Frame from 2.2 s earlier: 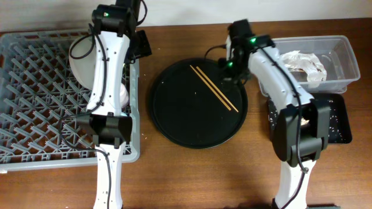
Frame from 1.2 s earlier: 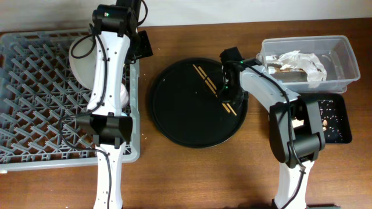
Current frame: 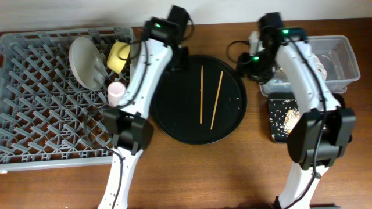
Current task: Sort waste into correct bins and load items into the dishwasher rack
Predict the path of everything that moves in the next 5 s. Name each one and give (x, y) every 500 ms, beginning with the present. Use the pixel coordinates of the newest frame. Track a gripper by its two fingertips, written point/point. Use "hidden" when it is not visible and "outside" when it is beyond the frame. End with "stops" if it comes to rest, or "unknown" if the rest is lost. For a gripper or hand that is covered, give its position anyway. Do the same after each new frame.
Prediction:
wooden chopstick: (202, 95) (202, 95) (202, 95) (200, 94) (194, 93) (188, 93) (188, 93) (184, 89) (163, 79) (132, 72) (129, 81)
robot's left gripper: (173, 71)/(188, 69) (194, 89)/(208, 89) (199, 92)/(207, 92) (204, 93)/(210, 93) (198, 92)/(204, 93) (191, 86)/(200, 86) (183, 92)/(191, 92) (187, 94)/(188, 94) (161, 67)/(163, 67) (128, 63)/(130, 63) (90, 79)/(91, 79)
robot's right gripper: (237, 76)/(252, 79) (275, 47)/(300, 53) (282, 57)/(308, 65) (282, 59)/(308, 66) (280, 59)/(307, 67) (279, 62)/(305, 69) (279, 64)/(305, 71) stops

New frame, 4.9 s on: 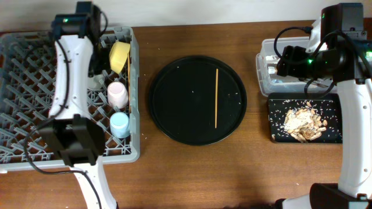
wooden chopstick: (216, 98) (216, 98) (216, 98) (216, 98) (215, 98) (211, 100) (176, 69) (120, 60) (107, 73) (107, 84) (107, 84)
robot's left gripper: (94, 75)/(95, 74) (102, 63)/(112, 61) (176, 70)/(192, 71) (209, 95)/(221, 97) (212, 100)/(221, 102) (214, 101)/(214, 101) (179, 69)/(179, 69) (123, 52)/(123, 52) (92, 81)/(111, 79) (71, 57)/(106, 51) (71, 57)/(105, 51)
robot's right gripper: (278, 65)/(304, 73) (278, 65)/(304, 73) (277, 66)/(306, 74) (276, 70)/(306, 78) (276, 70)/(306, 78) (276, 70)/(306, 79) (276, 71)/(306, 80) (276, 73)/(306, 82) (276, 75)/(306, 83) (279, 70)/(312, 78) (303, 90)/(345, 98)

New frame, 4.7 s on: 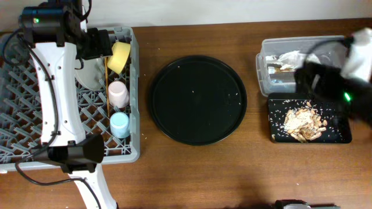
robot's left gripper: (71, 57)/(105, 51) (71, 57)/(105, 51) (71, 57)/(106, 51) (71, 57)/(105, 51) (71, 57)/(105, 51) (71, 57)/(105, 51) (71, 57)/(106, 51) (59, 29)/(100, 21) outside (83, 73)/(119, 68) (82, 132)/(113, 122)
robot's right gripper: (296, 72)/(336, 80) (309, 95)/(353, 105) (307, 86)/(348, 92) (271, 122)/(302, 123) (266, 125)/(294, 125) stops

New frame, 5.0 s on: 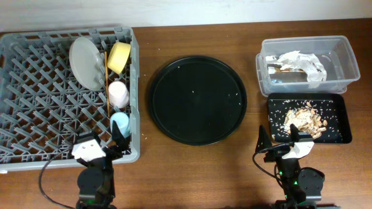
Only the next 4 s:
robot's left gripper: (82, 132)/(113, 122) (84, 139)/(114, 131) (87, 136)/(119, 132) stops

